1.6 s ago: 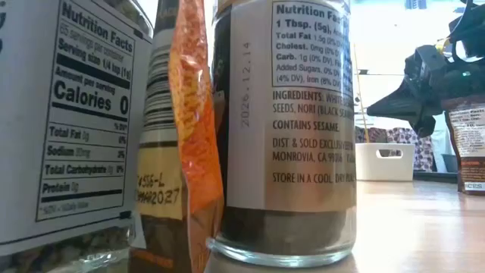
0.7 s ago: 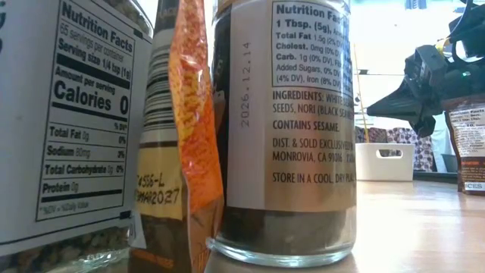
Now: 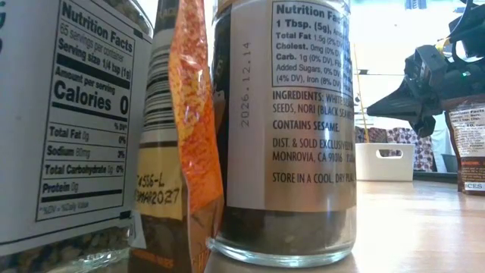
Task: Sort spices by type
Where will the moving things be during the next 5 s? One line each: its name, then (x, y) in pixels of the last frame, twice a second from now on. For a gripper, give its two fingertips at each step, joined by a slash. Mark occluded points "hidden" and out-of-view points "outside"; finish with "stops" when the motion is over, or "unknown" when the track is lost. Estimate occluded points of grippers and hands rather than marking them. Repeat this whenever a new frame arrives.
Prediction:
robot's left gripper: (131, 84)/(124, 51) (131, 84)/(124, 51) (131, 84)/(124, 52) (133, 74)/(124, 46) (134, 49)/(123, 9) (134, 48)/(122, 6) (122, 32)/outside (112, 29)/outside (74, 62)/(94, 50) (61, 69)/(78, 60) (48, 89)/(66, 83)
robot's right gripper: (367, 112)/(367, 112) (367, 112)/(367, 112) (366, 109)/(366, 109) (364, 96)/(364, 96) (363, 44)/(363, 44) (316, 9)/(316, 9) outside outside outside outside outside

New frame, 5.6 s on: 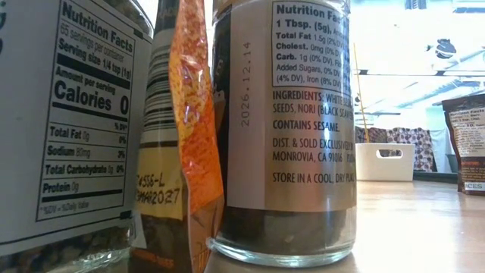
robot's left gripper: (52, 98)/(71, 93) (40, 107)/(58, 103) (30, 113)/(47, 110) (31, 113)/(49, 109) (32, 113)/(50, 109) (34, 113)/(48, 109) (38, 111)/(49, 107) (87, 94)/(98, 87) (149, 61)/(160, 50) (204, 60)/(213, 51) (236, 94)/(244, 89)
robot's right gripper: outside outside outside outside outside outside outside outside outside (311, 2)/(311, 2) (331, 14)/(331, 14)

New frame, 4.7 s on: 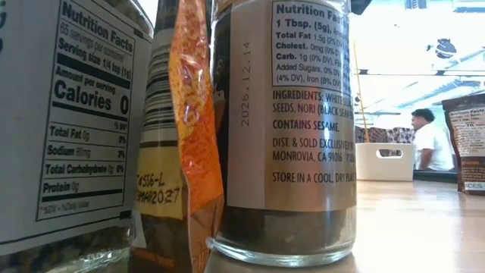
robot's left gripper: (220, 72)/(229, 65) (241, 101)/(248, 96) (238, 109)/(240, 108) (242, 109)/(237, 111) (240, 113)/(233, 116) (242, 117)/(234, 119) (236, 128)/(227, 130) stops
robot's right gripper: (320, 14)/(320, 14) (331, 7)/(331, 7) (321, 20)/(321, 20) (314, 24)/(314, 24) (314, 24)/(314, 24) (315, 24)/(315, 24) (315, 24)/(315, 24) (316, 25)/(316, 25) stops

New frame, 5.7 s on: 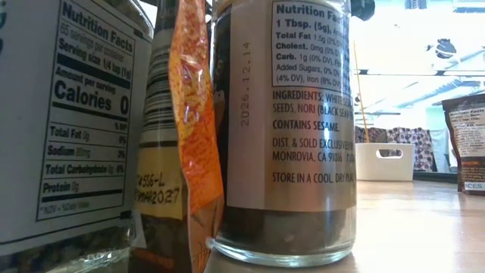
robot's left gripper: (221, 99)/(219, 97) (189, 129)/(188, 125) (180, 145)/(179, 144) (173, 147)/(173, 147) (209, 122)/(209, 122) (214, 140)/(214, 140) (226, 139)/(226, 139) (201, 97)/(201, 97) (138, 38)/(138, 38) (119, 9)/(119, 8) outside
robot's right gripper: (318, 27)/(318, 27) (318, 26)/(318, 26) (318, 26)/(318, 26) (318, 26)/(318, 26) (318, 26)/(318, 26) (318, 25)/(318, 25) (318, 25)/(318, 25) (316, 21)/(316, 21) outside outside outside

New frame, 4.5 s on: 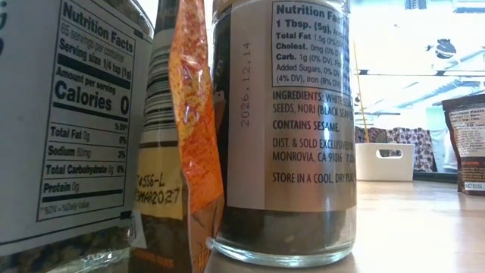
robot's left gripper: (119, 9)/(119, 8) outside (304, 22)/(303, 1) (303, 77)/(305, 59) (300, 89)/(303, 75) (304, 88)/(306, 74) (305, 100)/(307, 89) (293, 109)/(294, 99) (289, 110)/(285, 101) stops

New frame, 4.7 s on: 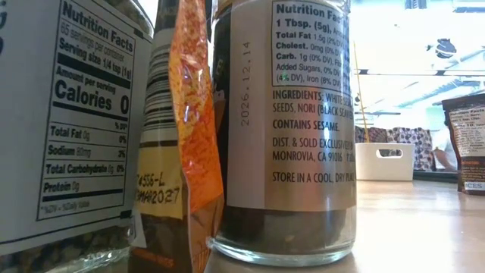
robot's left gripper: (288, 111)/(284, 102) (288, 110)/(284, 103) (304, 72)/(304, 60) (300, 41)/(303, 30) (281, 56)/(286, 48) (271, 59)/(275, 53) (259, 69)/(264, 64) (252, 77)/(255, 71) (252, 85)/(255, 80) (253, 97)/(256, 92) (264, 116)/(268, 114)
robot's right gripper: outside outside outside outside outside (320, 5)/(320, 5) (319, 13)/(319, 13) (321, 16)/(321, 16) (321, 17)/(321, 17) (316, 35)/(316, 35) (315, 37)/(315, 37)

